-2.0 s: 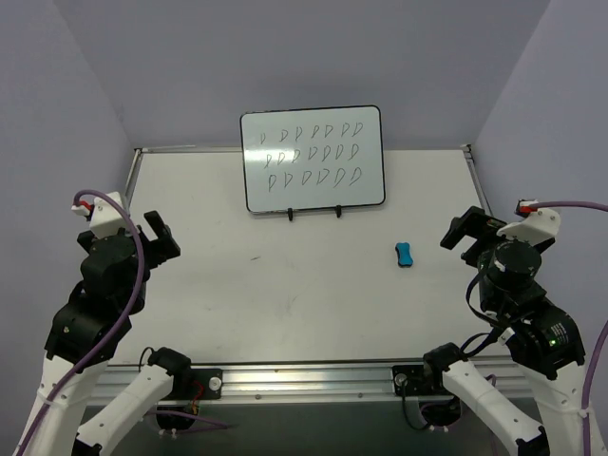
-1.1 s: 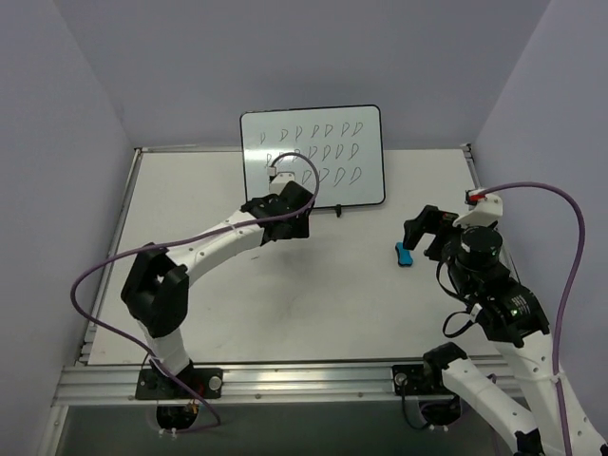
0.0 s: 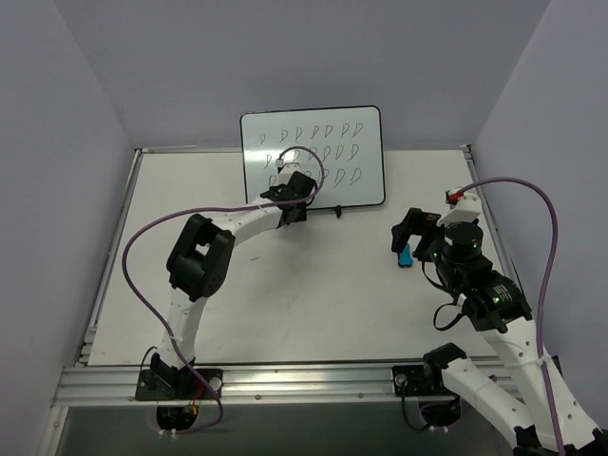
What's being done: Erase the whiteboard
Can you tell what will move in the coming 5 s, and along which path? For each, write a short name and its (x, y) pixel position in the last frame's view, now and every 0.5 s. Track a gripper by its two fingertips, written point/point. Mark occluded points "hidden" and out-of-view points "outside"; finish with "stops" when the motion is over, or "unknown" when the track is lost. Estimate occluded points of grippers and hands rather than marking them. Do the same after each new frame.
black-framed whiteboard: (313, 159) (313, 159) (310, 161) (295, 174) (274, 194) (274, 213) (275, 218) stops
robot's left gripper: (279, 214)/(296, 213) (285, 216)/(292, 215) (285, 217)/(290, 216) (270, 235)/(275, 234) (254, 261)/(259, 260) (248, 279)/(253, 278) (250, 282)/(255, 282) (243, 294)/(266, 291) (215, 246)/(249, 236) (134, 165)/(161, 148) (181, 161)/(195, 157)
robot's right gripper: (394, 229)/(430, 233) (391, 228)/(426, 231) (390, 228)/(425, 231) (389, 228)/(424, 232) (386, 231)/(421, 235) (382, 236)/(416, 242) (385, 236)/(419, 243) (385, 236)/(419, 242) (384, 234)/(419, 239) (384, 234)/(417, 238) (371, 243)/(402, 239)

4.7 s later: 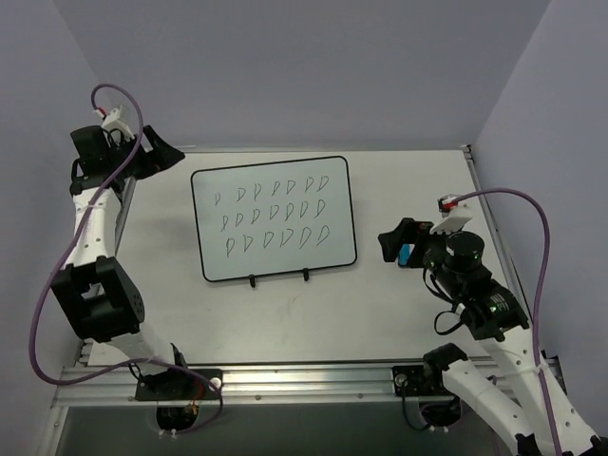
blue eraser: (404, 255) (404, 255) (404, 255) (404, 255) (404, 255) (404, 255) (404, 255) (404, 255) (401, 253) (388, 240) hidden
robot's left gripper: (160, 162)/(182, 153) (190, 170)/(201, 166) (201, 174)/(204, 173) (209, 184)/(211, 184) stops
robot's right gripper: (380, 236)/(413, 236) (370, 246)/(401, 240) (367, 247)/(398, 241) (375, 242)/(408, 239) (378, 237)/(413, 238) (397, 231)/(427, 238) (398, 250)/(419, 253) (399, 252)/(412, 255) (395, 254)/(405, 255) (397, 253)/(403, 254) (305, 206)/(312, 204)

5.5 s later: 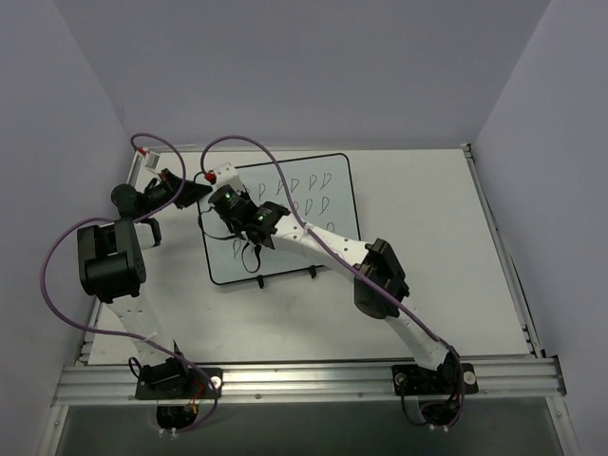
robot's right gripper: (235, 215)/(241, 212) (256, 203)/(262, 201) (277, 186)/(283, 184) (233, 211)/(239, 208) (257, 199)/(263, 197) (271, 189)/(276, 187) (292, 188)/(298, 187) (269, 194)/(275, 192) (228, 224)/(234, 221) (233, 212)/(239, 209) (238, 197)/(244, 195)

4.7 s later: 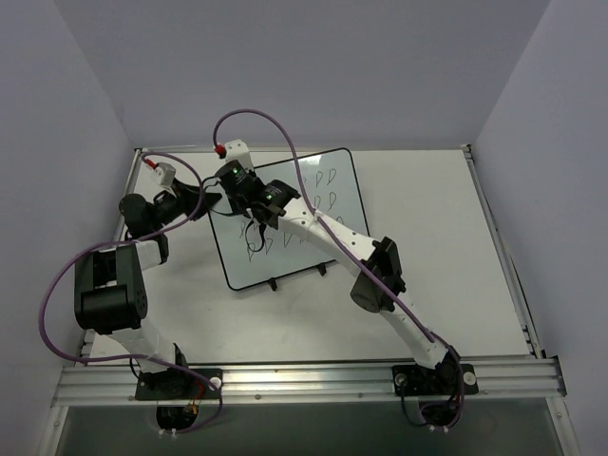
robot's right gripper: (238, 195)/(244, 193) (248, 222)/(253, 219) (246, 246)/(252, 243) (246, 221)/(252, 219) (253, 264)/(259, 262) (255, 262)/(261, 259) (299, 223)/(305, 222) (279, 232)/(284, 230) (258, 235)/(263, 232) (324, 183)/(330, 183) (340, 188)/(345, 188)

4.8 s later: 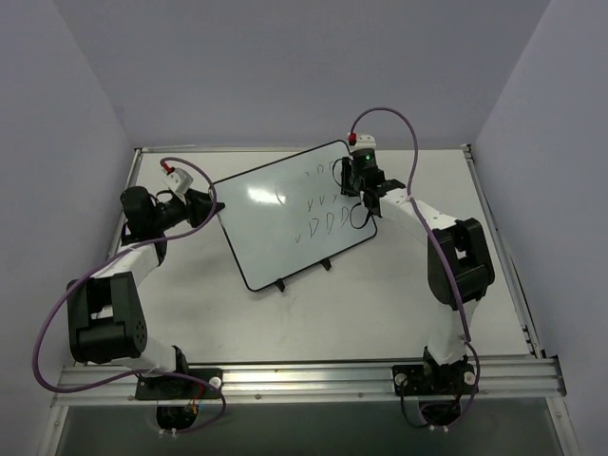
blue eraser: (350, 184) (317, 204) (325, 214) (343, 220) (316, 234) (288, 246) hidden hidden hidden hidden hidden
robot's right gripper: (344, 184)/(349, 184) (308, 209)/(313, 208) (325, 206)/(330, 205) (350, 221)/(355, 220) (306, 241)/(311, 240) (287, 248)/(292, 246) (305, 231)/(311, 229) (340, 209)/(345, 209) (298, 244)/(303, 242) (303, 243)/(308, 242) (344, 230)/(349, 231)

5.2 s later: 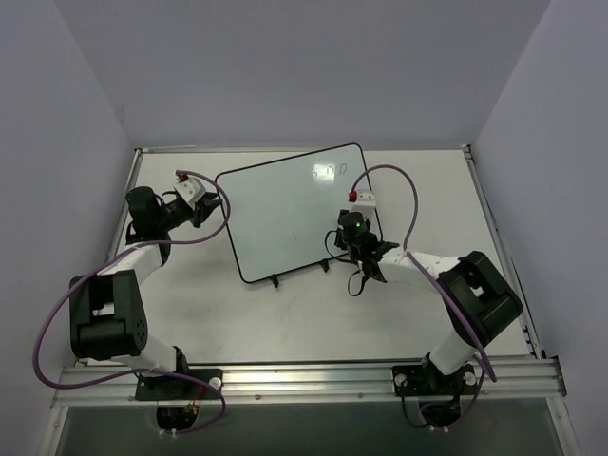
robot's left gripper: (218, 196)/(223, 201) (224, 202)/(224, 202) (228, 207)/(228, 207) (230, 208)/(234, 213) (207, 176)/(224, 195) (204, 180)/(212, 186) (195, 173)/(204, 178) (161, 133)/(196, 138) (194, 168)/(213, 171) (207, 178)/(215, 178) (225, 180)/(228, 180)
robot's right gripper: (340, 231)/(346, 231) (281, 246)/(287, 244) (289, 235)/(295, 233) (290, 235)/(295, 233) (294, 235)/(299, 233) (298, 236)/(303, 235) (298, 236)/(303, 235) (304, 235)/(310, 234) (304, 236)/(309, 235) stops

